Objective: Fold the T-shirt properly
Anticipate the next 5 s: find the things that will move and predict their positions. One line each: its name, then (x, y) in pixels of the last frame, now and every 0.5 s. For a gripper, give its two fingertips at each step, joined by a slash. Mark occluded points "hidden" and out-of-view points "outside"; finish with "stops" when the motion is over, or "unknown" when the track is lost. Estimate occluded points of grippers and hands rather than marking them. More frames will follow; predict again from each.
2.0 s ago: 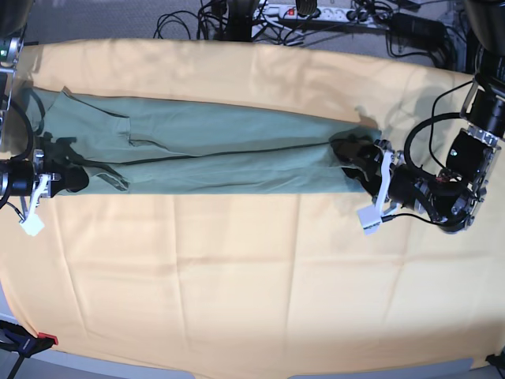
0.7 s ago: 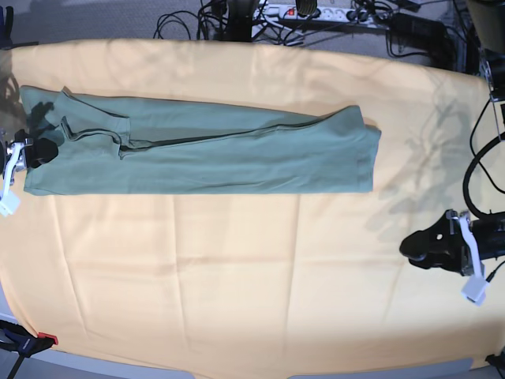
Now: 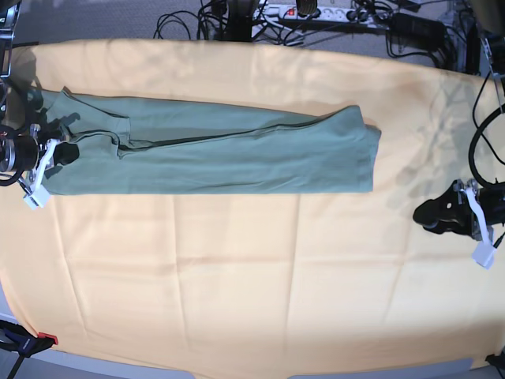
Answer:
green T-shirt: (195, 148) (200, 153) (200, 153) (200, 153) (200, 153) (201, 160) (189, 162) (165, 160) (153, 159) (148, 158) (148, 156)
robot's left gripper: (428, 227)/(419, 219) (421, 186)/(410, 182) (407, 157)/(396, 154) (376, 153)/(365, 149) (358, 156)/(357, 155) (374, 181)/(373, 181) (341, 181)/(340, 180) (284, 196)/(283, 195) (243, 182)/(242, 181) (208, 181)/(205, 178) (203, 196)/(202, 195)
robot's right gripper: (80, 160)/(80, 160) (89, 151)/(88, 152) stops

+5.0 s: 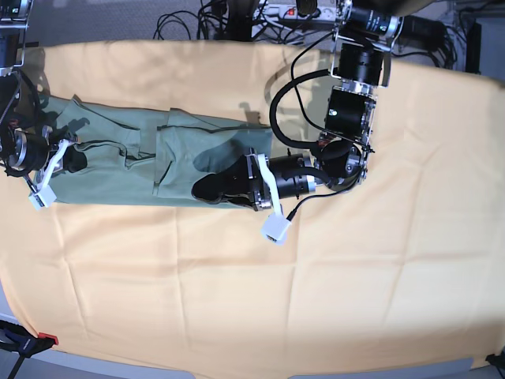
green T-shirt: (148, 156) (147, 156) (145, 154) (145, 154) (145, 154) (145, 154) (145, 154) (145, 154) (145, 154) (145, 154) (138, 153)
robot's left gripper: (203, 196)/(202, 195) (248, 224)/(248, 224) (297, 248)/(297, 248) (360, 248)/(360, 248) (371, 249)/(370, 249) stops
robot's right gripper: (89, 152)/(88, 152) (80, 186)/(79, 186) (47, 202)/(36, 203) (19, 164)/(5, 160) (39, 147)/(26, 140) (42, 159)/(35, 152) (44, 154)/(38, 148) (40, 155)/(33, 149) (49, 154)/(44, 148) (50, 151)/(49, 150) (33, 158)/(32, 157)

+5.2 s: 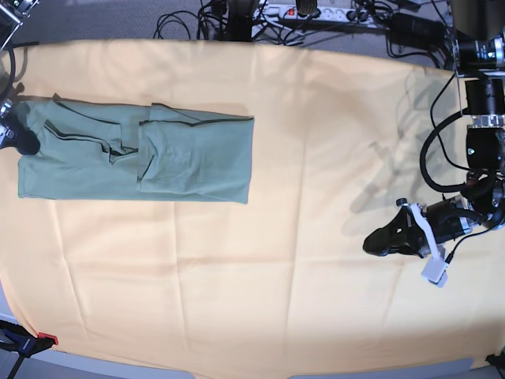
green T-shirt: (133, 152) (147, 155) (161, 158) (189, 158) (194, 162) (200, 163) (207, 159) (208, 158) (208, 158) (210, 159) (215, 160)
robot's right gripper: (31, 157)/(30, 157) (49, 180)/(47, 181) (118, 182)/(115, 184) (200, 148)/(198, 152) (225, 190)/(222, 193) (264, 167)/(261, 171) (278, 165)/(257, 206) (245, 173)/(224, 201) (223, 175)/(208, 193) (248, 198)/(246, 201) (285, 224)/(269, 244)

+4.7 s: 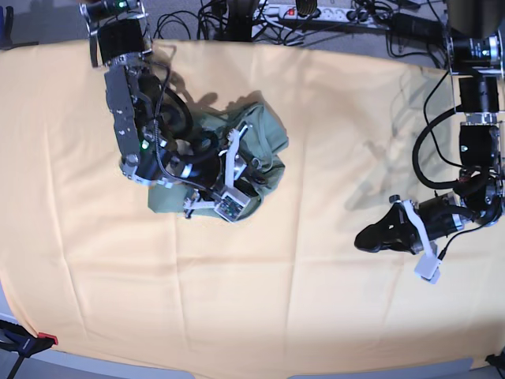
green T-shirt: (211, 159) (218, 161) (218, 161) (218, 161) (218, 161) (218, 161) (218, 161) (217, 164) (216, 170) (212, 177) (213, 177)
robot's left gripper: (363, 246)/(363, 245) (364, 245)/(364, 245) (346, 222)/(346, 221) (258, 172)/(258, 172) (245, 125)/(245, 125) (267, 120)/(267, 119) (236, 92)/(236, 91) (248, 105)/(248, 105) (263, 150)/(263, 150) (268, 205)/(268, 205) (288, 278)/(287, 278)
robot's right gripper: (267, 188)/(260, 197) (284, 228)/(268, 249) (216, 263)/(215, 264) (163, 245)/(163, 246) (157, 233)/(156, 234) (162, 230)/(161, 231) (170, 220)/(169, 221) (181, 216)/(180, 217) (177, 183)/(176, 183) (176, 138)/(175, 139) (156, 166)/(155, 167)

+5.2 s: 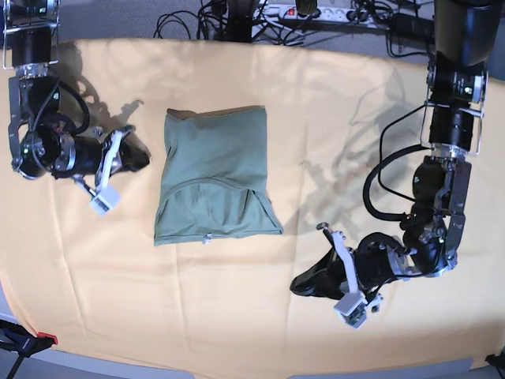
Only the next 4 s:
robot's left gripper: (299, 289)/(298, 289) (306, 241)/(305, 241) (302, 225)/(302, 225) (304, 174)/(304, 174) (348, 104)/(347, 104) outside outside outside outside
robot's right gripper: (151, 164)/(150, 165) (181, 127)/(181, 128) (138, 170)/(137, 171) (95, 153)/(94, 153) (84, 77)/(83, 77) outside outside outside outside

